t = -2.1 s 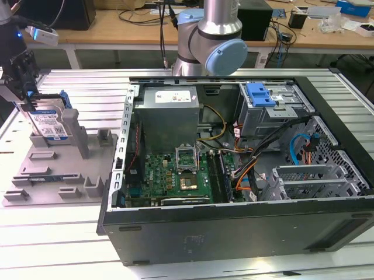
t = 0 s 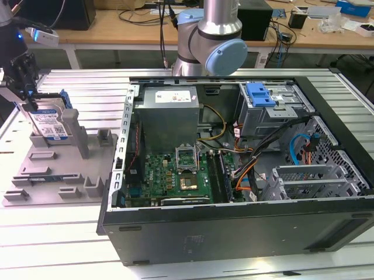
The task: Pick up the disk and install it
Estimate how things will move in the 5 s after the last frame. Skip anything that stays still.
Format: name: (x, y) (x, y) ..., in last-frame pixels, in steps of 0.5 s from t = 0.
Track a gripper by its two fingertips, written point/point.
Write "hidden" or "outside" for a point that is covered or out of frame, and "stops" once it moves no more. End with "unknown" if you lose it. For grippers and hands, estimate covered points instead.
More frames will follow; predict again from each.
hard drive in blue caddy: (50, 120) (50, 120) (50, 120) (50, 120) (50, 120) (50, 120) (47, 114) (42, 107) (39, 101) (37, 96) (34, 90)
gripper: (37, 104)/(32, 111) (37, 104)/(32, 112) (37, 104)/(33, 112) (37, 105)/(33, 112) (37, 105)/(33, 112) (37, 104)/(33, 111) (35, 100)/(30, 107) (30, 91)/(25, 98) (26, 85)/(22, 92) (23, 79)/(18, 86) (19, 71)/(13, 77)

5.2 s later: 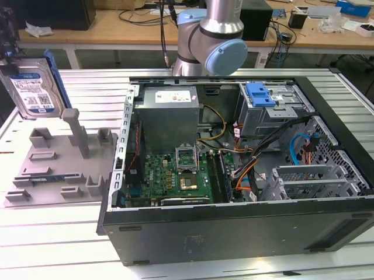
hard drive in blue caddy: (33, 88) (30, 80) (25, 68) (22, 60) (19, 54) (17, 51) (17, 51) (17, 51) (17, 51) (20, 52) (23, 53)
gripper: (17, 67)/(12, 74) (13, 59)/(7, 66) (8, 50)/(1, 56) (1, 37)/outside outside outside outside outside outside outside (3, 31)/outside

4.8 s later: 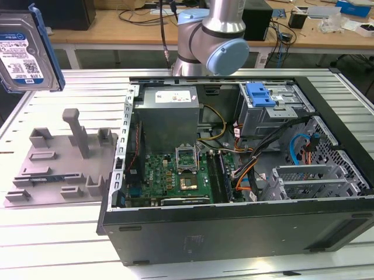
hard drive in blue caddy: (22, 52) (26, 54) (33, 55) (42, 57) (52, 57) (61, 57) (71, 57) (82, 58) (94, 59) (110, 62) (126, 65)
gripper: (1, 30)/outside (6, 31)/outside (13, 33)/(7, 39) (23, 34)/(17, 40) (35, 33)/(29, 40) (43, 32)/(38, 38) (53, 32)/(48, 39) (66, 34)/(61, 41) (80, 36)/(76, 43) (98, 38)/(95, 45) (113, 40)/(111, 47)

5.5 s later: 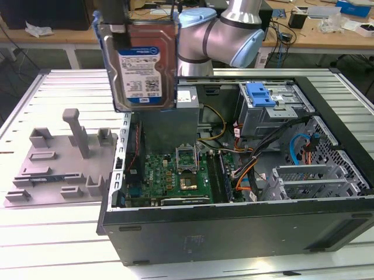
hard drive in blue caddy: (141, 68) (163, 74) (181, 78) (197, 82) (215, 88) (232, 94) (247, 99) (251, 101) (253, 102) stops
gripper: (130, 42)/(128, 50) (151, 46)/(151, 55) (167, 50)/(168, 59) (185, 55)/(187, 64) (205, 60)/(209, 71) (223, 66)/(228, 77) (236, 71)/(241, 82) (238, 71)/(244, 83) stops

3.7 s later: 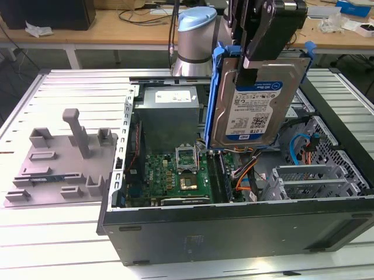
hard drive in blue caddy: (253, 101) (254, 102) (254, 102) (255, 102) (254, 102) (254, 101) (254, 101) (254, 101) (256, 102) (258, 102) (262, 103)
gripper: (238, 71)/(244, 83) (239, 72)/(245, 83) (239, 72)/(245, 83) (239, 72)/(245, 84) (239, 72)/(245, 83) (239, 71)/(245, 83) (239, 71)/(245, 83) (239, 71)/(245, 83) (239, 71)/(244, 83) (240, 71)/(246, 84) (248, 73)/(254, 85)

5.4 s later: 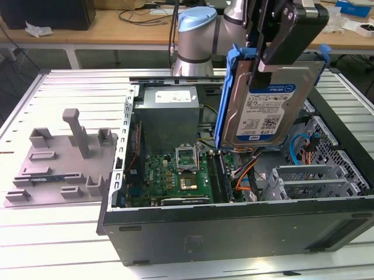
hard drive in blue caddy: (266, 104) (273, 105) (280, 106) (287, 107) (293, 108) (300, 108) (316, 109) (331, 110) (338, 112) (344, 113) (347, 115)
gripper: (252, 73)/(258, 86) (260, 74)/(267, 87) (267, 75)/(274, 88) (273, 76)/(281, 89) (281, 77)/(289, 90) (293, 77)/(301, 91) (309, 78)/(319, 91) (321, 79)/(332, 92) (330, 80)/(341, 93) (338, 82)/(349, 96) (340, 83)/(351, 97)

